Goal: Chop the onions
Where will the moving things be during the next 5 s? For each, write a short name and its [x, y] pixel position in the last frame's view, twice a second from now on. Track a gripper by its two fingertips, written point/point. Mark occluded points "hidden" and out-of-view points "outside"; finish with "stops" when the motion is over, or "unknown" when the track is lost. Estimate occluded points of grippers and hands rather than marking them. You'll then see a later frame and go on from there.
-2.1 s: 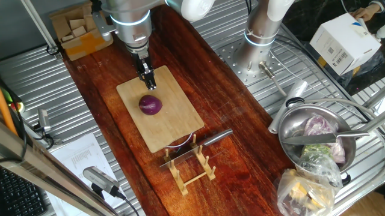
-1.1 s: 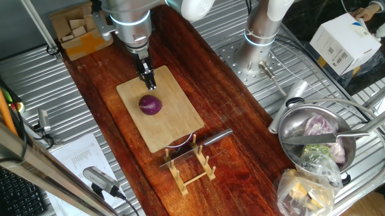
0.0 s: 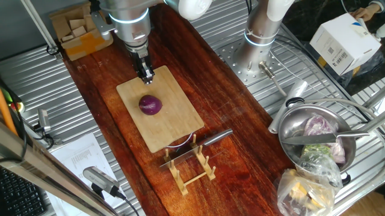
gripper: [147, 84]/[143, 77] [145, 81]/[145, 81] [145, 81]/[145, 81] [145, 81]/[145, 81] [145, 81]/[145, 81] [146, 80]/[146, 80] [147, 80]/[147, 80] [147, 80]/[147, 80] [148, 81]/[148, 81] [154, 99]/[154, 99] [155, 99]/[155, 99]

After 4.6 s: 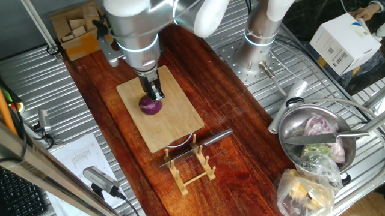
gripper: [154, 99]/[154, 99] [155, 100]/[155, 100] [164, 122]/[162, 118] [166, 125]/[164, 120] [167, 126]/[165, 122] [171, 134]/[169, 130] [171, 133]/[167, 126] [180, 147]/[174, 137] [182, 148]/[177, 139] [186, 153]/[180, 143] [188, 154]/[182, 145]

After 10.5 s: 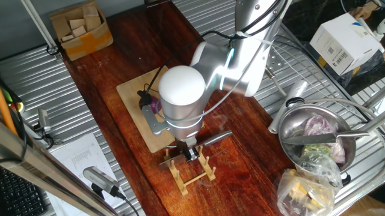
gripper: [186, 154]/[186, 153] [186, 154]/[186, 154] [188, 156]/[186, 152] [192, 159]/[186, 150] [191, 159]/[189, 154] [193, 158]/[191, 153] [195, 157]/[193, 152] stops

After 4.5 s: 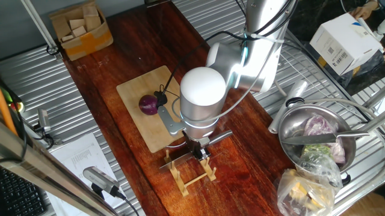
gripper: [196, 156]/[194, 151] [195, 154]/[195, 153] [195, 153]/[195, 153] [195, 151]/[195, 151] [192, 154]/[192, 154] [193, 152]/[192, 152] [193, 147]/[193, 146] [191, 147]/[191, 147] [193, 149]/[193, 148] stops

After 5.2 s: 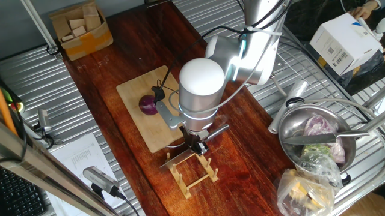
steel cleaver knife: [194, 148] [194, 148] [194, 148] [193, 149] [194, 145] [192, 132] [189, 125] [187, 124] [177, 115] [171, 109] [170, 108]
gripper: [193, 149]/[193, 149] [192, 151]/[192, 151] [193, 149]/[193, 149] [193, 150]/[193, 150] [193, 149]/[193, 148] [192, 135]/[192, 134] [188, 126]/[188, 125] [188, 124]/[188, 124] [173, 109]/[173, 109] [171, 109]/[171, 108] [160, 99]/[159, 99]

